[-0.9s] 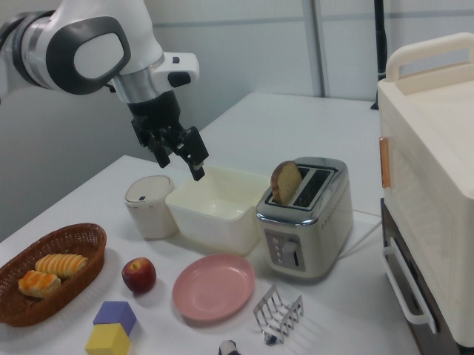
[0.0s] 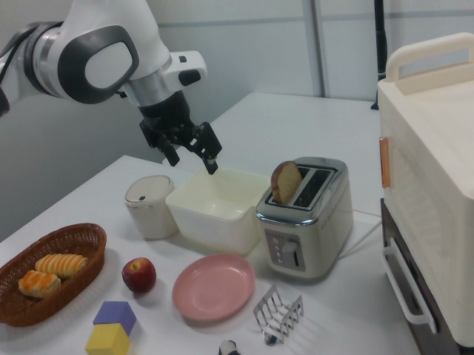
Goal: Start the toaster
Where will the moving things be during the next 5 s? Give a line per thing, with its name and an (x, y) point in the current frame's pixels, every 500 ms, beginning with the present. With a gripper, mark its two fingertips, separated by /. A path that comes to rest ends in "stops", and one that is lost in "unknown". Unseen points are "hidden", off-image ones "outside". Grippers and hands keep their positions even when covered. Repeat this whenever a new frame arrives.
gripper: (214, 171)/(178, 164) (209, 177)/(192, 174) (203, 179)/(203, 179) (224, 192)/(223, 192) (249, 204)/(248, 204) (265, 219)/(265, 219) (275, 236)/(275, 235) (283, 243)/(283, 243) (291, 245)/(291, 245) stops

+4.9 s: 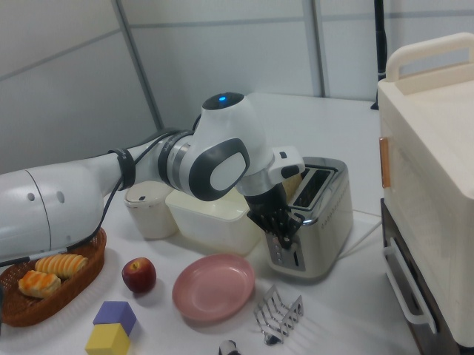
toaster lever: (290, 250) (290, 258) (292, 268) (292, 271) (292, 267) (291, 259) (290, 251) stops
slice of bread: (287, 185) (288, 195) hidden hidden hidden hidden (287, 183) stops
gripper: (289, 246)/(289, 246) (291, 254)/(290, 254) (293, 265)/(293, 265) (294, 270)/(294, 269) (294, 270)/(294, 270) (295, 269)/(294, 269) (265, 237)/(265, 237) (192, 196)/(192, 196) (174, 192)/(174, 192) (192, 194)/(167, 187) (211, 197)/(173, 188)

